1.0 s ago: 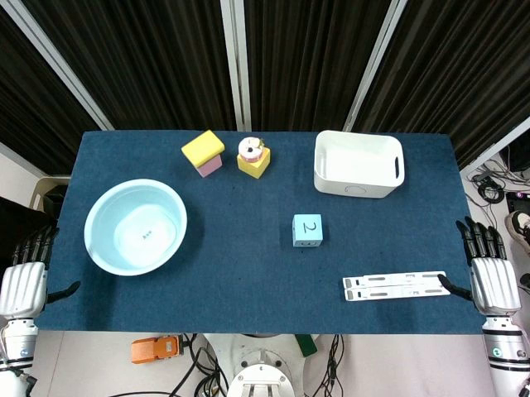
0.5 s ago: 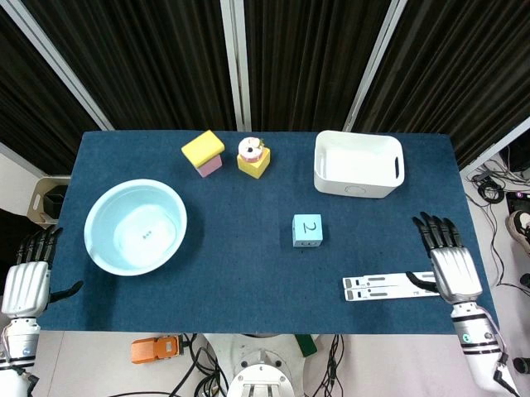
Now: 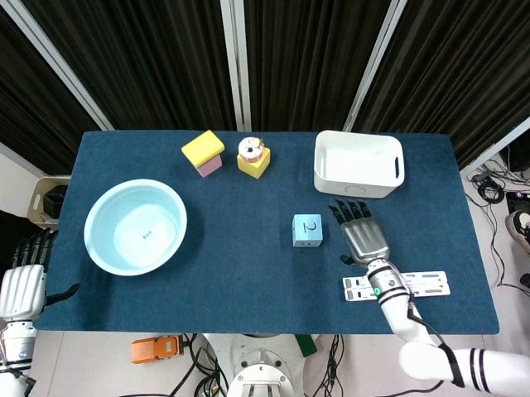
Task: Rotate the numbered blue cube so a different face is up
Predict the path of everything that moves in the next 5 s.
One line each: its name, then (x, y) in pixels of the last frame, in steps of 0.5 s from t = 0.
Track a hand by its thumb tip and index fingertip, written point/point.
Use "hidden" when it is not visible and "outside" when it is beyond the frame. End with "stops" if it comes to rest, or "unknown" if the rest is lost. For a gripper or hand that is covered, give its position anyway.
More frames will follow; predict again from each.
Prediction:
numbered blue cube: (307, 231) hidden hidden (295, 229) (289, 227) (303, 227) (310, 229) (310, 229) (310, 229) (305, 229) (297, 226)
right robot hand: (341, 256)/(329, 205) (310, 243)/(302, 202) (298, 239)/(290, 205) (290, 243)/(285, 207) (285, 240)/(283, 208) (300, 240)/(301, 209) (311, 246)/(308, 199) (328, 241)/(314, 196) (313, 251)/(299, 203) (303, 247)/(295, 209) (293, 241)/(292, 206)

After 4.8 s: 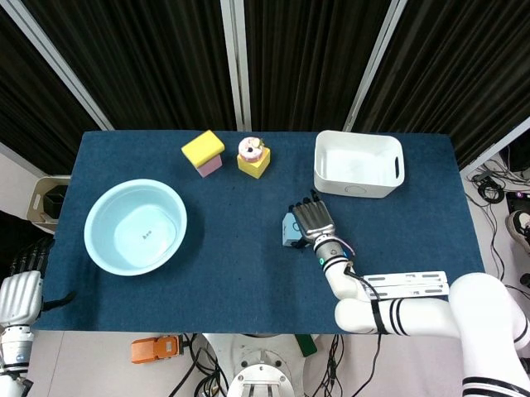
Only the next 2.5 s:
left robot hand: (75, 293)/(54, 240) (81, 292)/(61, 239) (85, 290)/(65, 237) (85, 290)/(66, 237) (84, 288)/(66, 234) (86, 284)/(67, 230)
right robot hand: (293, 245)/(290, 208) (293, 237)/(295, 202) (293, 237)/(298, 203) (296, 240)/(299, 207) (307, 245)/(308, 204) (357, 255)/(363, 204)

